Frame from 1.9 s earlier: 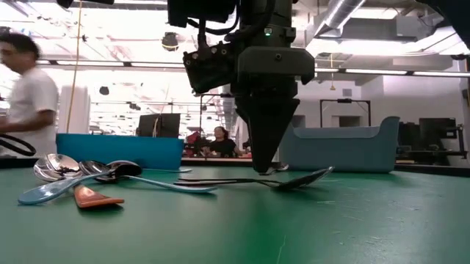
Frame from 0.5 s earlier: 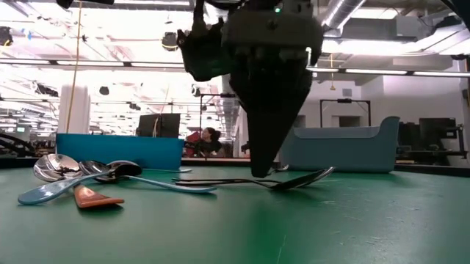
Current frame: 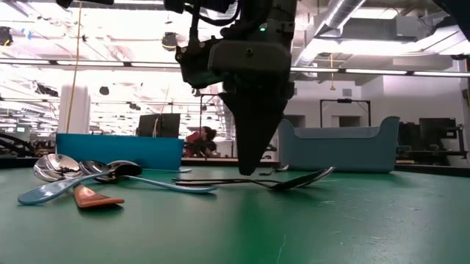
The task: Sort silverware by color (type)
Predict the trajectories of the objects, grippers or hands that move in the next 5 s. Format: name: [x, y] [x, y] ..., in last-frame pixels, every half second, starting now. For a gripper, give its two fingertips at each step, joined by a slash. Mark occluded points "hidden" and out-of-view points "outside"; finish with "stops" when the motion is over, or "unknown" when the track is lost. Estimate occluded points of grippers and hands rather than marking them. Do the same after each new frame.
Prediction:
black spoon: [263, 181] [258, 181] [258, 179] [256, 182] [256, 182] [256, 182] [248, 180] [240, 178] [234, 179] [231, 182] [231, 183]
black spoon: [261, 180] [272, 181] stops
robot's right gripper: [248, 177]/[252, 174] [258, 189]/[260, 186] [259, 180]/[259, 180] [246, 161]/[246, 161] [240, 164]/[247, 166] [261, 195]/[266, 193] [261, 193]/[262, 192] [232, 161]/[232, 161] [209, 103]/[209, 103] [201, 102]/[207, 107] [271, 180]/[268, 177]

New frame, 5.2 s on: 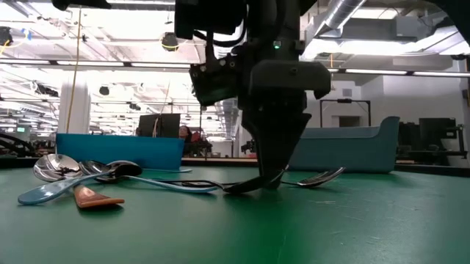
black spoon: [272, 181] [273, 180] [267, 147] [285, 84] [336, 93] hidden hidden hidden hidden hidden hidden
robot's left gripper: [112, 9]/[115, 0] [112, 9]/[116, 0] [112, 9]/outside [113, 9]/outside [112, 9]/[117, 1] [111, 10]/[118, 3] [114, 13]/[121, 6] [114, 13]/[121, 6] [115, 13]/[122, 6] [119, 11]/outside [113, 11]/outside
robot's right gripper: [273, 196]/[270, 192] [269, 196]/[268, 195] [257, 147]/[257, 147] [275, 86]/[275, 86] [327, 93]/[327, 93] [333, 130]/[333, 130] [328, 149]/[328, 148] [326, 150]/[328, 149] [301, 116]/[303, 117] [285, 44]/[287, 47] [305, 2]/[306, 11]

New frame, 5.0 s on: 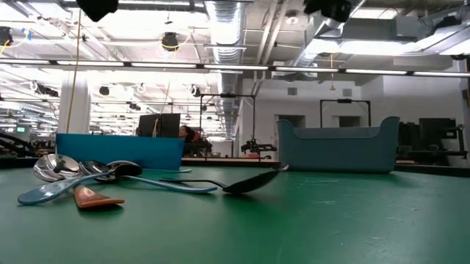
blue-handled spoon: [76, 180] [76, 180] [76, 180] [76, 180] [76, 180] [76, 180] [81, 180] [100, 180] [103, 181] [123, 172] [134, 147]
orange-handled spoon: [75, 183] [75, 183] [75, 183] [75, 183] [75, 183] [75, 183] [90, 183] [101, 181] [104, 182] [123, 174] [136, 152]
blue-handled spoon: [141, 179] [141, 179] [141, 179] [141, 179] [141, 179] [141, 179] [143, 179] [143, 179] [143, 179] [143, 175] [153, 164]
robot's left gripper: [113, 11]/outside [104, 53]/[95, 40] [127, 50]/[121, 35] [140, 87]/[115, 78] [130, 89]/[86, 85] [119, 163]/[73, 167] [107, 184]/[85, 186] [97, 184]/[92, 185] [113, 183]/[89, 183] [116, 182]/[114, 182] [137, 147]/[135, 147]
robot's right gripper: [305, 2]/[306, 11] [347, 2]/[348, 12] [360, 12]/[357, 21] [372, 3]/[368, 13] outside/[381, 3] outside/[376, 4] outside/[376, 4] outside/[372, 5] outside/[367, 6] outside/[367, 7] [371, 4]/[368, 13]

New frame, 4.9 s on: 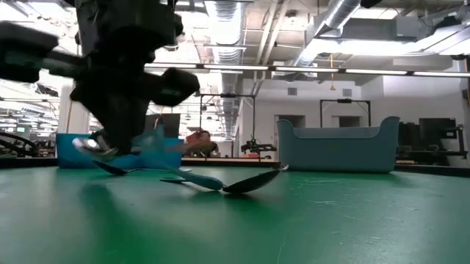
black spoon: [231, 183] [246, 183] [256, 183] stops
blue-handled spoon: [134, 142] [137, 167] [143, 181] [150, 182] [150, 180] [170, 133] hidden hidden hidden hidden hidden
orange-handled spoon: [140, 148] [124, 168] [115, 180] [115, 180] [111, 179] stops
blue-handled spoon: [154, 163] [149, 171] [145, 176] [145, 176] [136, 176] [127, 176] stops
robot's left gripper: [129, 154]/[128, 154] [150, 146]/[139, 146] [149, 149]/[135, 150] [154, 185]/[140, 188] [145, 192]/[144, 192] [177, 138]/[177, 138] [243, 22]/[243, 22] outside outside outside outside
robot's right gripper: outside/[366, 7] [372, 27]/[370, 36] [372, 27]/[370, 36] [377, 26]/[374, 35] [376, 26]/[374, 36] [375, 26]/[372, 35] [361, 25]/[359, 33] [302, 9]/[302, 16] outside outside outside

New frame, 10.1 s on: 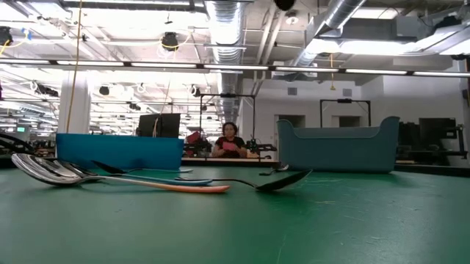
robot's left gripper: outside outside outside outside outside outside outside [192, 36]/[191, 24] [155, 87]/[154, 79] [136, 89]/[123, 81] [132, 89]/[116, 80]
robot's right gripper: outside outside outside outside outside outside outside outside outside [469, 22]/[443, 35] [462, 36]/[438, 47]

